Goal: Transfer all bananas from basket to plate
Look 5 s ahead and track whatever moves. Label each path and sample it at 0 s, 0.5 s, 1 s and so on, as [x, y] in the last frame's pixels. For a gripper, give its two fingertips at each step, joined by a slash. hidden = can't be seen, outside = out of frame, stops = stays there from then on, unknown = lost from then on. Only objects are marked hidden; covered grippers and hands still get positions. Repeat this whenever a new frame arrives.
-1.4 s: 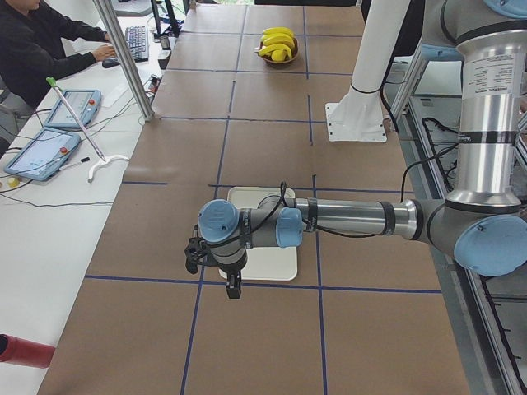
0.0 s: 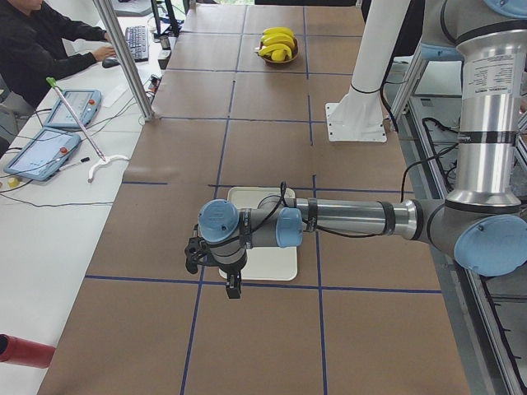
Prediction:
robot's right gripper: outside outside outside outside outside outside outside outside [259, 1]/outside [269, 10]/[269, 4] [280, 19]/[279, 12]

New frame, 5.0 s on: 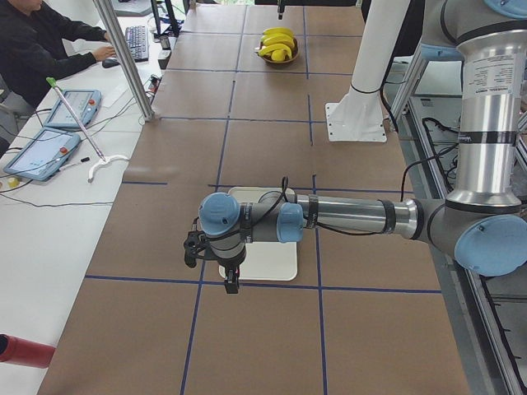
bright yellow banana: [278, 33] [278, 33] [278, 33] [278, 33] [278, 33] [278, 33] [278, 33] [278, 33] [278, 32] [276, 24] [273, 14]
robot's right gripper: [280, 19]/[279, 13] [283, 27]/[281, 20] [284, 30]/[283, 22] [285, 32]/[284, 25] [285, 32]/[284, 26] [285, 33]/[284, 27] [284, 34]/[283, 28] [284, 34]/[283, 29] [284, 34]/[283, 30] [282, 29]/[281, 26] [278, 15]/[278, 14]

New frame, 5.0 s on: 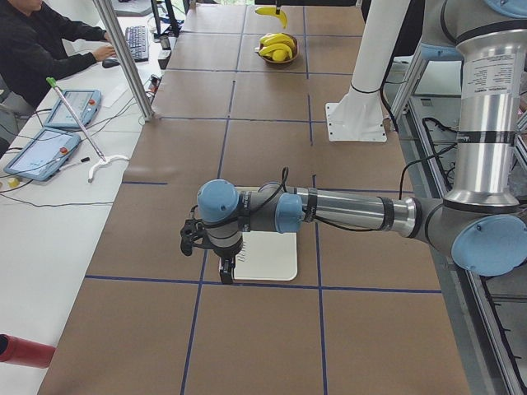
bright yellow banana: [273, 13] [264, 18] [256, 23] [258, 37] [264, 54] [269, 68] [273, 70] [277, 71] stops
robot's left gripper: [230, 278]/[234, 248] [225, 262]/[229, 233] [223, 219]/[226, 193] [224, 171]/[223, 148] [235, 122]/[231, 99] [251, 88]/[245, 66] [261, 78]/[256, 56] [265, 77]/[260, 56] [270, 77]/[265, 56] [269, 75]/[266, 59] [268, 72]/[266, 64]
robot's right gripper: [277, 14]/[277, 13] [262, 5]/[262, 5] [258, 20]/[258, 19] [259, 35]/[259, 35] [267, 56]/[267, 58] [272, 64]/[272, 66] [276, 66]/[275, 68] [280, 67]/[280, 69] stops

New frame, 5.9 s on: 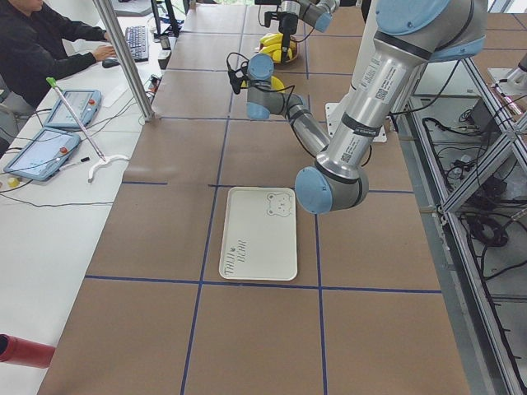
bright yellow banana: [265, 84] [250, 135] [254, 197] [257, 228] [258, 246] [257, 251] [255, 255] stops
robot's left gripper: [254, 87]/[252, 78] [236, 136]/[233, 128] [242, 204]/[240, 196] [248, 233]/[245, 224] [246, 251]/[244, 243] [245, 258]/[242, 244] [242, 245]/[237, 222] [237, 215]/[232, 192] [236, 196]/[231, 174] [240, 185]/[235, 163] [241, 183]/[235, 162]
robot's right gripper: [283, 59]/[282, 64] [270, 49]/[271, 53] [258, 46]/[261, 48] [256, 46]/[259, 47] [255, 45]/[258, 46] [254, 43]/[257, 44] [254, 40]/[256, 37] [264, 32]/[263, 25] [273, 32]/[271, 25] [278, 36]/[276, 29] [284, 42]/[282, 35]

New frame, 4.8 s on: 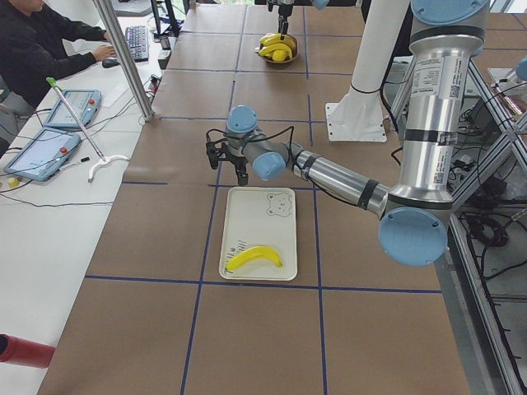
darker yellow banana: [279, 40] [279, 40] [279, 40] [279, 40] [278, 40] [276, 35] [274, 24] [264, 31] [263, 42] [273, 58] [282, 74]
robot's left gripper: [241, 183]/[235, 162] [241, 183]/[235, 162] [241, 183]/[235, 162] [241, 184]/[235, 163] [241, 184]/[236, 163] [241, 184]/[236, 162] [241, 183]/[236, 161] [243, 165]/[238, 145] [245, 122]/[237, 101] [255, 100]/[248, 79] [262, 89]/[257, 68]
robot's right gripper: [281, 40]/[279, 33] [286, 42]/[283, 36] [285, 42]/[283, 37] [285, 42]/[283, 37] [284, 42]/[283, 38] [281, 36]/[280, 33] [279, 20]/[278, 19] [267, 22]/[267, 22] [263, 41]/[263, 42] [275, 61]/[275, 62] [288, 72]/[287, 74]

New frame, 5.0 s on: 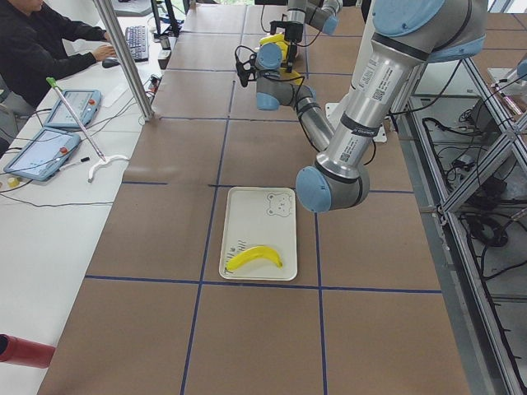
darker yellow banana: [283, 76] [284, 76] [285, 76] [282, 79] [279, 83] [271, 110] [263, 167] [267, 206] [264, 218] [262, 227] [260, 234]
robot's left gripper: [263, 88]/[258, 67] [274, 85]/[268, 65] [276, 84]/[271, 65] [275, 79]/[273, 71] [273, 81]/[271, 73] [260, 111]/[258, 104] [251, 173]/[250, 166] [255, 209]/[253, 202] [252, 223]/[250, 216] [250, 230]/[248, 223] [248, 231]/[247, 213]
robot's right gripper: [288, 73]/[287, 74] [289, 74]/[288, 75] [289, 74]/[288, 75] [289, 73]/[288, 74] [290, 67]/[287, 71] [285, 65]/[282, 68] [275, 61]/[275, 62] [270, 59]/[270, 60] stops

